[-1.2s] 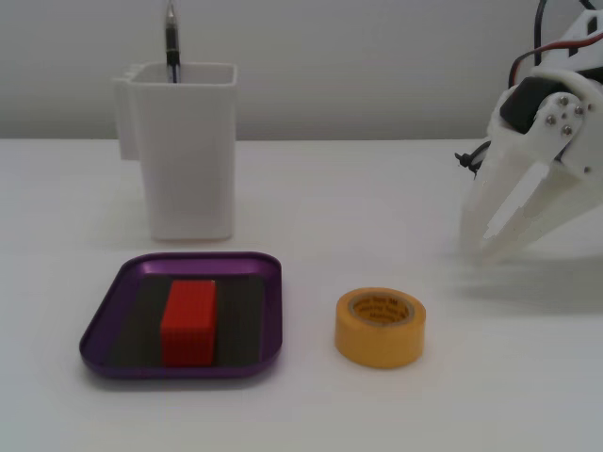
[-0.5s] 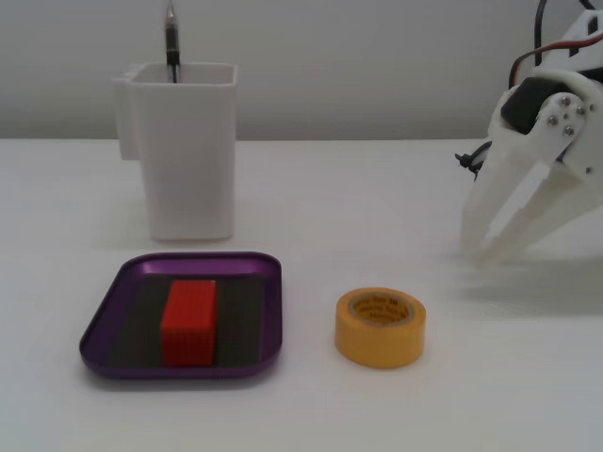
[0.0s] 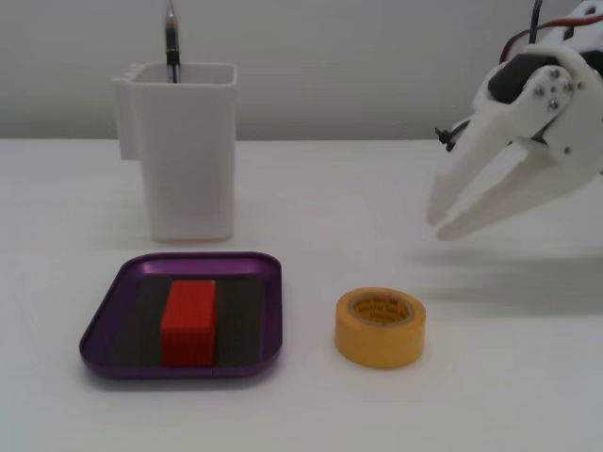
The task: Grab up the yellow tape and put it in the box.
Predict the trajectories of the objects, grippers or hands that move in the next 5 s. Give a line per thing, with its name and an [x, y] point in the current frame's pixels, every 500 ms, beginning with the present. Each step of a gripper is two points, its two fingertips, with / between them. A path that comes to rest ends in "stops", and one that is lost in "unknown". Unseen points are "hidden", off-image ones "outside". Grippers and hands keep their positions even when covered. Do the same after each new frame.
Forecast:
yellow tape roll: [380, 327] [380, 327] [380, 327] [387, 328] [404, 332] [340, 286] [255, 228] [221, 224] [223, 254] [224, 279] [224, 279]
white robot gripper: [432, 222]/[440, 236] [364, 133]/[409, 166] [376, 216]/[451, 227] [393, 284]/[475, 284] [417, 328]/[474, 335] [353, 291]/[396, 304] [266, 232]/[299, 254] [216, 178]/[257, 206] [190, 126]/[253, 159] [169, 85]/[249, 122] outside

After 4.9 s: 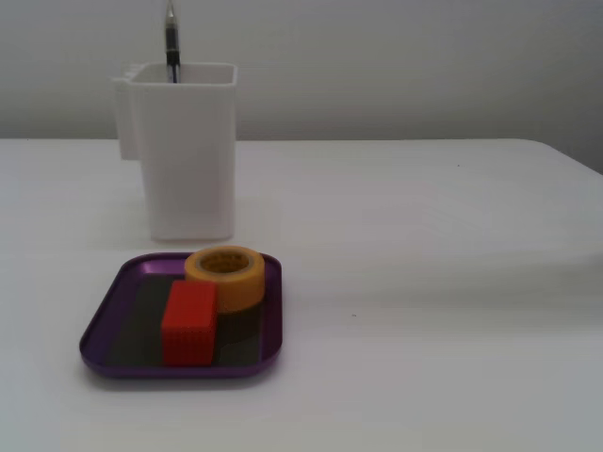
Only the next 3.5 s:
white robot gripper: outside [471, 0]/[506, 56] [439, 184]/[497, 227] [451, 244]/[500, 273] [490, 269]/[500, 273] stops

